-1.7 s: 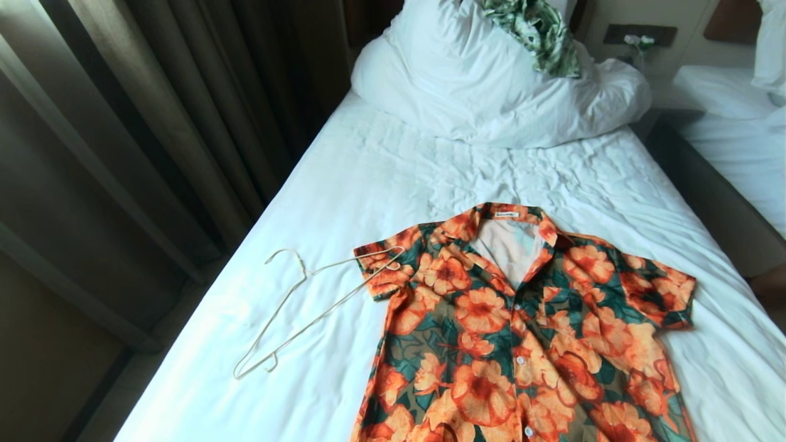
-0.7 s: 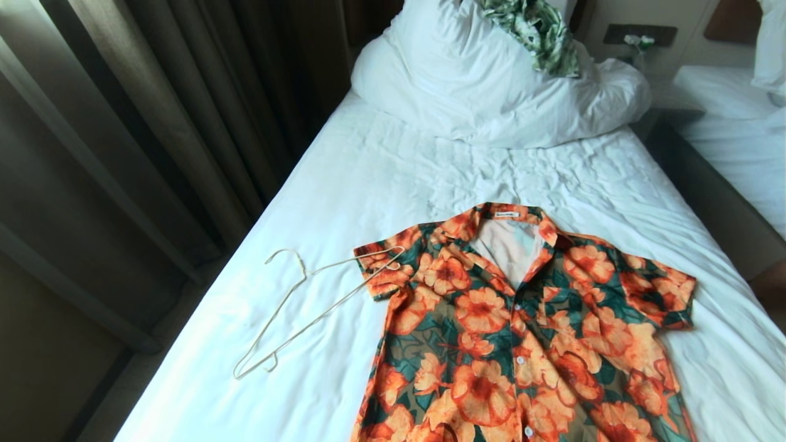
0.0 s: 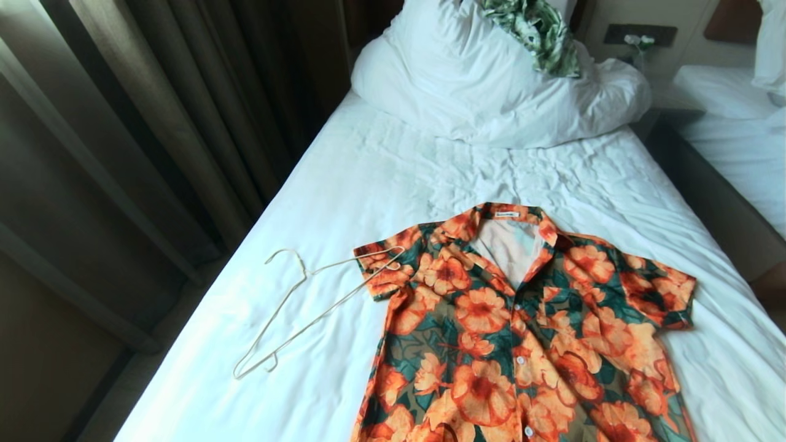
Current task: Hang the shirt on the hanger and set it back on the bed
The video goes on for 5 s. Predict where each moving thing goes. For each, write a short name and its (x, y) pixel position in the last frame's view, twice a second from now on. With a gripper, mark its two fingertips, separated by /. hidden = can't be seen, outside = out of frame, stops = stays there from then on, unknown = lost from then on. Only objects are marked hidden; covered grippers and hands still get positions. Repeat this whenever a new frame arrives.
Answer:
robot's left gripper: outside (71, 342)/(72, 342) (214, 295)/(215, 295) (254, 292)/(254, 292) (272, 288)/(275, 287) (269, 292)/(276, 289) (276, 299)/(288, 297) (299, 300)/(311, 298) (299, 297)/(311, 295) (305, 307)/(317, 306) (313, 309)/(325, 316)

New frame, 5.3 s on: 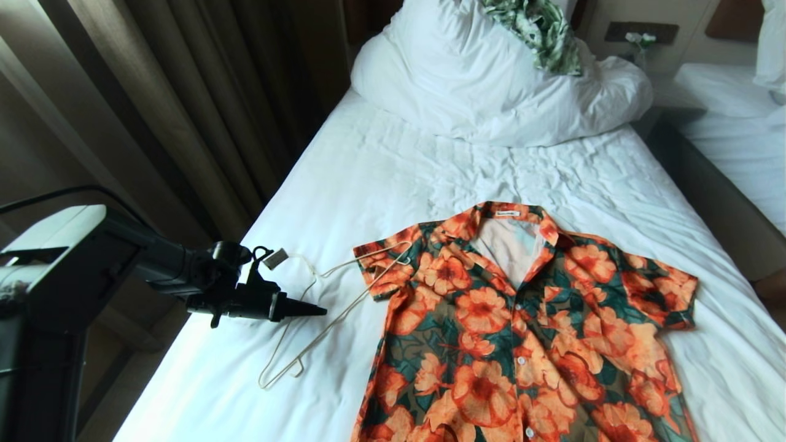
wire clothes hanger: (327, 307) (319, 301) (306, 294) (294, 313) (287, 347) (306, 348) (341, 310) (367, 281) (361, 277) (351, 272) (353, 269)
robot's left gripper: (315, 310)/(324, 316) (317, 309)/(317, 309) (298, 291)/(299, 291) (272, 307)/(272, 307) (257, 342)/(257, 343) (270, 337)/(271, 340) (308, 312)/(310, 314) (341, 293)/(342, 295) (337, 289)/(338, 291) (325, 285)/(327, 286) (326, 282)/(328, 284)
robot's right gripper: outside outside outside outside outside outside outside outside outside (780, 296)/(782, 297) (643, 256)/(644, 257)

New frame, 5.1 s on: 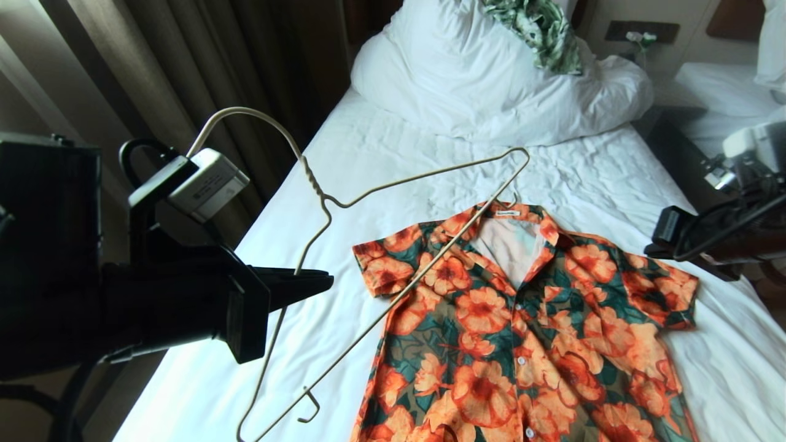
wire clothes hanger: (354, 269) (350, 274) (346, 279) (346, 287) (346, 291) (348, 293) (352, 293) (356, 294) (375, 281) (386, 288) (394, 304)
robot's left gripper: (327, 281)/(329, 283) (328, 286)/(330, 287) (322, 292)/(324, 294) (321, 300)/(323, 302) (322, 301)/(324, 302) (323, 304)/(325, 306) (326, 304)/(328, 306) (328, 307)/(330, 309) (351, 293)/(353, 294) (367, 297)/(369, 299) (367, 302)/(369, 304)
robot's right gripper: (632, 253)/(633, 254) (581, 248)/(582, 248) (542, 236)/(569, 248) (520, 238)/(558, 253) (515, 227)/(556, 244) (506, 227)/(546, 244) (509, 232)/(536, 243) (532, 231)/(533, 232) (550, 205)/(551, 205) (554, 189)/(555, 189) (541, 178)/(542, 178)

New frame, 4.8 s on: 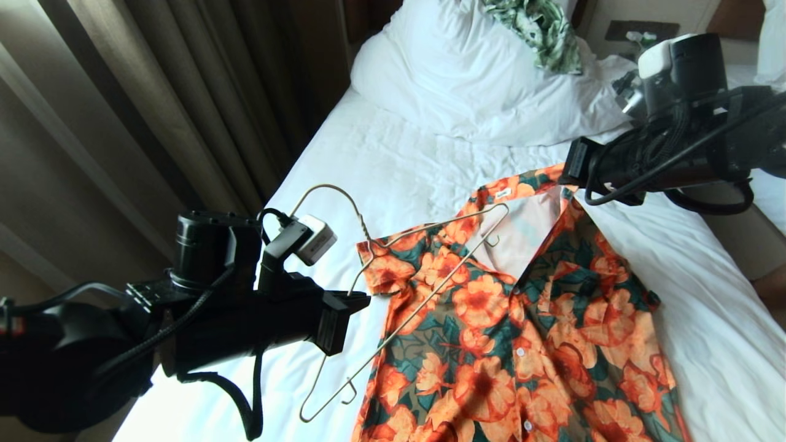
wire clothes hanger: (386, 293) (406, 319) (432, 325) (457, 322) (480, 318) (502, 322) (517, 319) (524, 308) (529, 308) (537, 321) (538, 330)
orange floral shirt: (518, 330) (515, 327) (517, 337) (519, 344) (522, 346) (525, 348) (527, 350) (522, 360) (519, 369) (524, 375) (526, 377)
robot's left gripper: (366, 300)/(367, 301) (382, 318)/(384, 320) (406, 329)/(408, 331) (429, 327)/(431, 329) (455, 310)/(458, 312) (486, 317)/(488, 319) (504, 317)/(507, 319) (521, 299)/(524, 301) (527, 287)/(530, 289) (539, 305)/(542, 306) (537, 312)/(540, 314)
robot's right gripper: (548, 182)/(549, 183) (534, 176)/(536, 176) (535, 191)/(536, 191) (553, 227)/(554, 226) (582, 261)/(583, 261) (585, 313)/(586, 312) (585, 327)/(588, 323) (577, 354)/(608, 312) (591, 367)/(631, 306) (593, 357)/(640, 298) (627, 350)/(660, 328)

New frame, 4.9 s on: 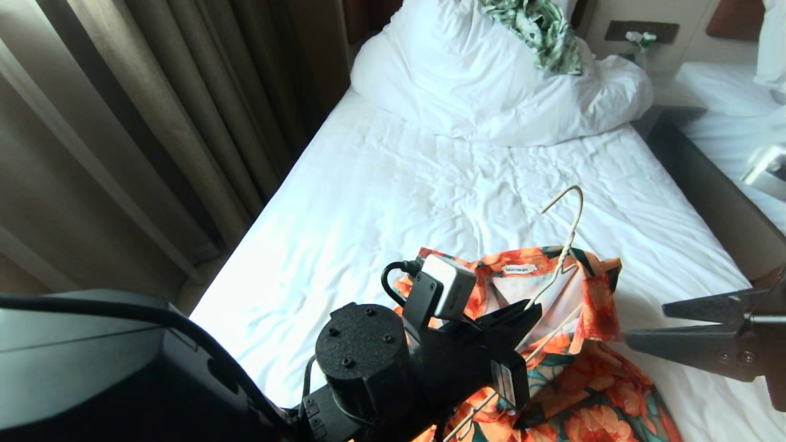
wire clothes hanger: (539, 324) (534, 346) (528, 367) (518, 356) (511, 346) (508, 342) (506, 339) (509, 339) (514, 340) (521, 295) (529, 242)
orange floral shirt: (526, 377) (526, 379) (526, 381) (524, 380) (523, 379) (523, 379) (523, 379) (524, 376) (525, 371) (534, 351) (543, 329)
robot's left gripper: (537, 310)/(540, 312) (529, 349)/(531, 351) (523, 359)/(525, 361) (515, 342)/(517, 343) (507, 334)/(509, 335) (504, 331)/(506, 332) (501, 328)/(503, 329) (497, 323)/(499, 324) (505, 330)/(507, 331) (523, 279)/(525, 280) (519, 222)/(521, 223)
robot's right gripper: (614, 341)/(653, 311) (643, 345)/(644, 345) (652, 357)/(653, 357) (641, 357)/(665, 351) (576, 354)/(626, 341) (546, 346)/(606, 336) (543, 340)/(586, 334) (565, 334)/(566, 334) (591, 295)/(592, 295) (602, 235)/(603, 234) (601, 180)/(602, 180)

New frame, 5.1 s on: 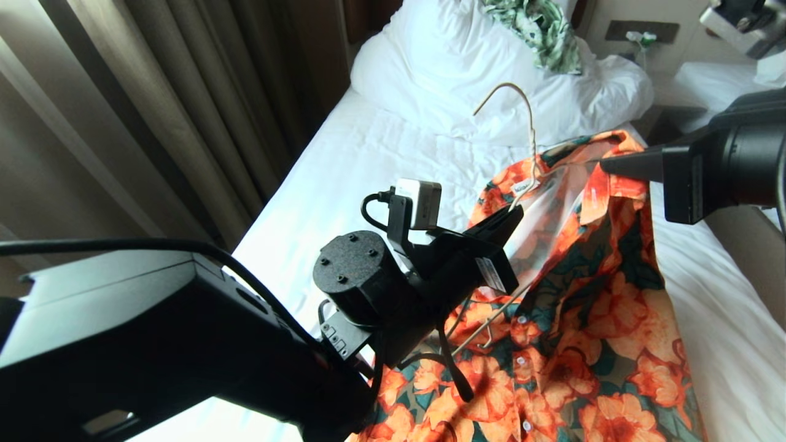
wire clothes hanger: (531, 228) (535, 214) (540, 200) (533, 184) (527, 175) (523, 178) (530, 191) (541, 201) (558, 216) (578, 234) (591, 239)
orange floral shirt: (545, 323) (545, 318) (545, 314) (540, 307) (536, 302) (532, 303) (531, 308) (533, 312) (542, 317) (553, 322) (558, 325)
robot's left gripper: (519, 213)/(522, 214) (532, 197)/(535, 198) (529, 188)/(532, 188) (524, 168)/(528, 168) (519, 157)/(523, 157) (517, 158)/(520, 159) (526, 176)/(529, 176) (544, 190)/(548, 191) (566, 196)/(570, 197) (595, 223)/(601, 224) (606, 228)/(612, 230)
robot's right gripper: (592, 164)/(593, 163) (570, 141)/(571, 140) (574, 150)/(588, 140) (572, 150)/(621, 119) (654, 167)/(673, 152) (717, 118)/(718, 117) (662, 123)/(670, 105) (637, 118)/(638, 76) (623, 155)/(617, 99) (628, 170)/(616, 105) (626, 206)/(608, 138)

